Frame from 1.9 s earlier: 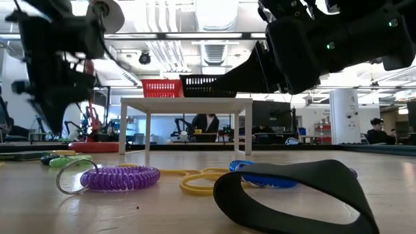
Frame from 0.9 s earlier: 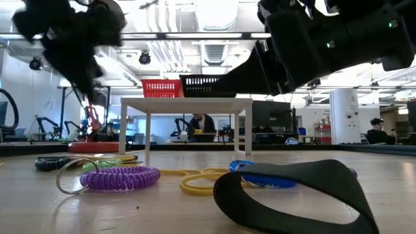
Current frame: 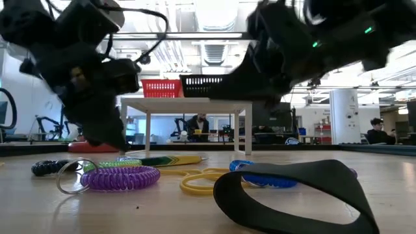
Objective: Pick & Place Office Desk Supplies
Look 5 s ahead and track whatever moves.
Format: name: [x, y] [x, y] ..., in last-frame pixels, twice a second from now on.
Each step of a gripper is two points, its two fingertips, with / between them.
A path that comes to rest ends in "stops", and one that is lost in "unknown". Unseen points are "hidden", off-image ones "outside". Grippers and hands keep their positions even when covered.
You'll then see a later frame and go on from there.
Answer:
yellow Crayola crayon box: [161, 161] [167, 160] [188, 159] [192, 153] [198, 136] [221, 87] [219, 110] [223, 126] [222, 127] [216, 129] [215, 129]
robot's left gripper: [125, 152]/[125, 152] [117, 167]/[117, 167] [155, 167]/[155, 167] [163, 161]/[163, 161] [152, 124]/[152, 124] [148, 119]/[148, 119] [164, 99]/[164, 99] [194, 125]/[188, 123] [214, 126]/[212, 128] [205, 136]/[205, 136] [202, 140]/[201, 140]
robot's right gripper: [209, 93]/[210, 95] [211, 133]/[221, 148] [211, 148]/[226, 164] [221, 158]/[227, 166] [229, 142]/[229, 142] [237, 47]/[237, 47] [231, 66]/[231, 66] [227, 87]/[227, 87] [228, 83]/[228, 83] [231, 82]/[235, 92] [215, 61]/[219, 72]

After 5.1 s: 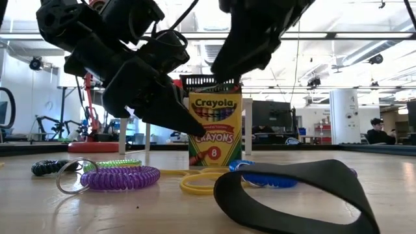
yellow Crayola crayon box: [215, 129] [210, 101] [205, 72] [204, 57] [207, 64] hidden hidden hidden hidden hidden hidden
purple spiral coil keychain: [329, 175] [329, 175] [329, 175] [329, 175] [329, 175] [329, 175] [329, 175] [329, 175] [329, 175] [329, 175] [284, 103]
robot's left gripper: [201, 140]/[200, 140] [194, 149]/[191, 152] [156, 98]/[150, 98] [147, 89]/[143, 85] [145, 100]/[141, 97] [145, 102]/[141, 99] [147, 97]/[143, 93] [147, 96]/[144, 93] [152, 84]/[148, 79] [151, 85]/[146, 81] [161, 67]/[157, 62]
robot's right gripper: [216, 71]/[219, 81] [212, 109]/[214, 112] [214, 106]/[215, 107] [208, 35]/[209, 36] [214, 62]/[215, 63] [209, 63]/[217, 67] [211, 69]/[219, 72] [210, 59]/[224, 67] [218, 35]/[228, 42] [315, 142]/[305, 146] [307, 180]/[303, 177]

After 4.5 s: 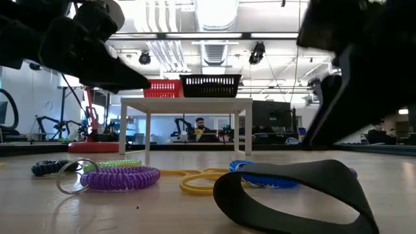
purple spiral coil keychain: [329, 175] [284, 103] [239, 31] hidden hidden hidden hidden hidden hidden hidden hidden
blue spiral coil keychain: [263, 174] [262, 174] [261, 174] [261, 174] [261, 174] [261, 174] [261, 174] [264, 155] [272, 105] [260, 67] [217, 45]
yellow rubber band: [220, 182] [220, 182] [220, 182] [220, 182] [220, 182] [220, 182] [220, 182] [236, 182] [277, 181] [301, 181] [301, 181]
yellow rubber band: [182, 173] [182, 173] [182, 173] [182, 173] [182, 173] [182, 173] [182, 173] [186, 174] [197, 176] [203, 177] [203, 177]
robot's left gripper: [151, 85]/[146, 81] [161, 67]/[157, 62] [159, 73]/[155, 69] [159, 74]/[155, 70] [156, 83]/[152, 79] [154, 88]/[150, 84] [154, 88]/[150, 84] [158, 82]/[156, 78] stops
robot's right gripper: [315, 142]/[305, 146] [307, 180]/[303, 177] [220, 38]/[220, 40] [214, 59]/[215, 60] [219, 79]/[223, 81] [214, 50]/[219, 56] [227, 65]/[226, 73] [271, 157]/[260, 157] [304, 166]/[302, 166] [239, 33]/[240, 34] [210, 24]/[211, 24]

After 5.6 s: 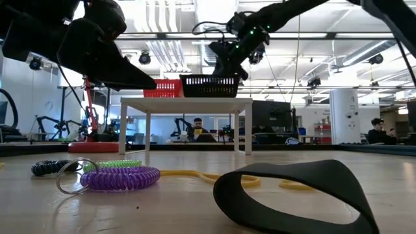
yellow rubber band: [301, 181] [301, 181] [301, 181] [301, 181] [281, 154] [256, 120] [231, 86] [241, 90] [226, 82] [190, 42] [167, 68]
robot's left gripper: [157, 87]/[154, 83] [154, 92]/[152, 89] [154, 93]/[152, 89] [161, 74]/[159, 70] [158, 68]/[150, 62] [211, 51]/[208, 48] [232, 42]/[230, 37] [237, 45]/[236, 42] [234, 48]/[234, 48] [186, 3]/[186, 3] [168, 51]/[169, 51]
robot's right gripper: [211, 78]/[213, 80] [213, 40]/[215, 46] [271, 51]/[268, 59] [279, 152]/[282, 155] [304, 182]/[304, 181] [247, 93]/[247, 93] [241, 45]/[241, 45] [240, 46]/[240, 46] [246, 55]/[246, 55] [268, 78]/[273, 80] [268, 82]/[271, 83]

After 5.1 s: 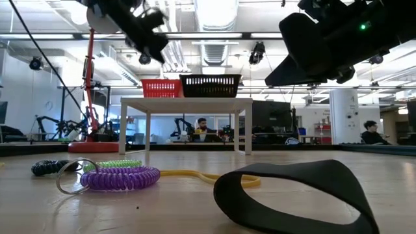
yellow rubber band: [203, 177] [203, 177] [203, 177] [203, 177] [203, 177] [203, 161] [203, 120] [204, 80] [217, 72] [211, 69] [206, 65]
robot's left gripper: [164, 61]/[165, 62] [177, 34]/[179, 23] [166, 14]/[154, 3] [113, 103]/[92, 88] [121, 91]/[107, 77] [123, 91]/[110, 78] [132, 73]/[121, 61] [185, 42]/[182, 31] [236, 65]/[240, 56] [244, 74]/[246, 71] [242, 73]/[242, 73]
robot's right gripper: [268, 82]/[271, 83] [266, 81]/[270, 82] [266, 87]/[269, 88] [273, 91]/[268, 100] [226, 167]/[213, 157] [259, 202]/[251, 195] [241, 110]/[241, 110] [225, 35]/[225, 35] [224, 35]/[224, 35] [225, 37]/[225, 37] [228, 30]/[230, 32]

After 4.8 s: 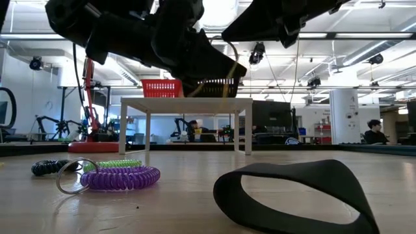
black spiral coil keychain: [56, 168] [56, 168] [56, 168] [56, 168] [56, 168] [56, 168] [56, 168] [56, 168] [56, 168] [59, 168] [92, 143]
yellow rubber band: [213, 70] [196, 58] [180, 55] [167, 76] hidden hidden hidden hidden hidden hidden hidden
robot's left gripper: [245, 73]/[245, 73] [227, 52]/[227, 52] [188, 29]/[188, 29] [169, 64]/[170, 64] [171, 56]/[177, 50] [160, 65]/[166, 62] [145, 78]/[132, 73] [82, 122]/[61, 119] [78, 153]/[59, 153] [77, 177]/[65, 180] [112, 146]/[110, 146]
robot's right gripper: [225, 37]/[225, 37] [242, 50]/[247, 55] [277, 101]/[284, 103] [272, 95]/[277, 96] [271, 93]/[277, 95] [271, 93]/[277, 95] [267, 91]/[273, 94] [259, 83]/[264, 85] [253, 81]/[259, 83] stops

